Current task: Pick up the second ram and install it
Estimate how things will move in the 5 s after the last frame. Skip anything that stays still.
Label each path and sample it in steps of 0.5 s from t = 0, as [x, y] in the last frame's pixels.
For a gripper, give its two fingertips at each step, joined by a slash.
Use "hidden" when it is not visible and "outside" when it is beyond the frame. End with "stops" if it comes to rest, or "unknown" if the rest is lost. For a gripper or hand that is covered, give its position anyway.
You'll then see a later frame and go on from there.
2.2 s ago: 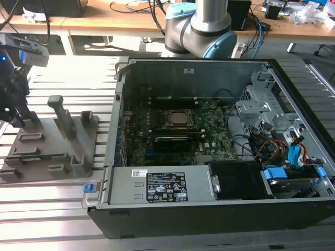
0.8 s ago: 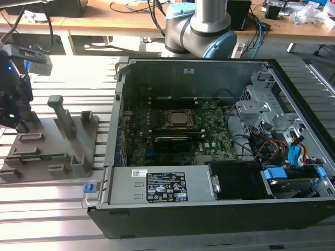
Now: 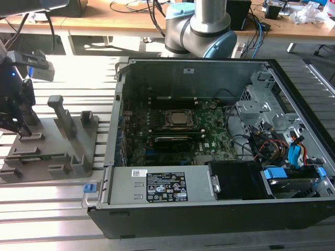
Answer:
gripper: [22, 130]/[17, 140] [23, 132]/[18, 141] [25, 133]/[19, 143] [24, 138]/[18, 148] [25, 143]/[19, 153] [26, 148]/[20, 158] [28, 152]/[23, 162] [31, 156]/[26, 166] [33, 159]/[29, 169] [33, 159]/[29, 169] [31, 163]/[31, 165]

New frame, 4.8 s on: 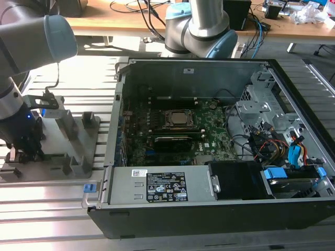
green RAM stick: [36, 158] [36, 158] [35, 157] [34, 156] [33, 155] [32, 154] [30, 153] [29, 150] [27, 147] [24, 143] [21, 140]
gripper: [32, 163]/[31, 165] [31, 163]/[31, 165] [32, 163]/[31, 165] [32, 163]/[31, 165] [30, 162]/[30, 163] [28, 160]/[28, 161] [27, 158]/[26, 159] [25, 156]/[24, 157] [23, 153]/[22, 155] [20, 150]/[19, 152] [17, 146]/[16, 148]

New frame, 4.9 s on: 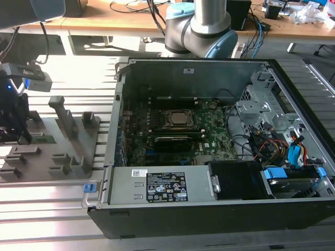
green RAM stick: [21, 140] [19, 137] [17, 134] [14, 130] [11, 126] [8, 121] [5, 117] [3, 112] [1, 107] [0, 102] [0, 98]
gripper: [17, 147]/[17, 149] [15, 144]/[14, 146] [12, 141]/[11, 142] [9, 138]/[8, 139] [5, 133]/[4, 135] [2, 130]/[1, 131] outside outside outside outside outside

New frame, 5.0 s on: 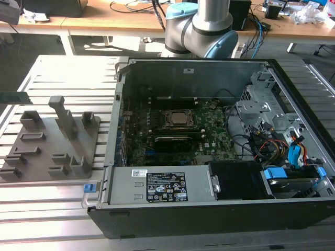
green RAM stick: [0, 98] [0, 90] [0, 84] [0, 77] [0, 70] [0, 63] hidden hidden hidden hidden hidden

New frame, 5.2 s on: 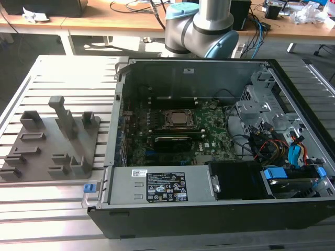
green RAM stick: hidden hidden [0, 43] [0, 53] [0, 59] [0, 64] [0, 70] [1, 75] [2, 80] [5, 86] [8, 90]

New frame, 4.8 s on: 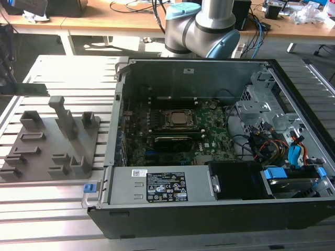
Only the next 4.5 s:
green RAM stick: [7, 89] [10, 93] [12, 96] [14, 99] [16, 102] [18, 106] [20, 108] [22, 110] [24, 113] [26, 115]
gripper: outside [0, 100]/outside [3, 103]/[2, 105] [5, 107]/[4, 108] [8, 110]/[7, 112] [10, 112]/[9, 114] [11, 115]/[10, 116] [13, 117]/[12, 119] [15, 119]/[14, 121] [17, 122]/[16, 124]

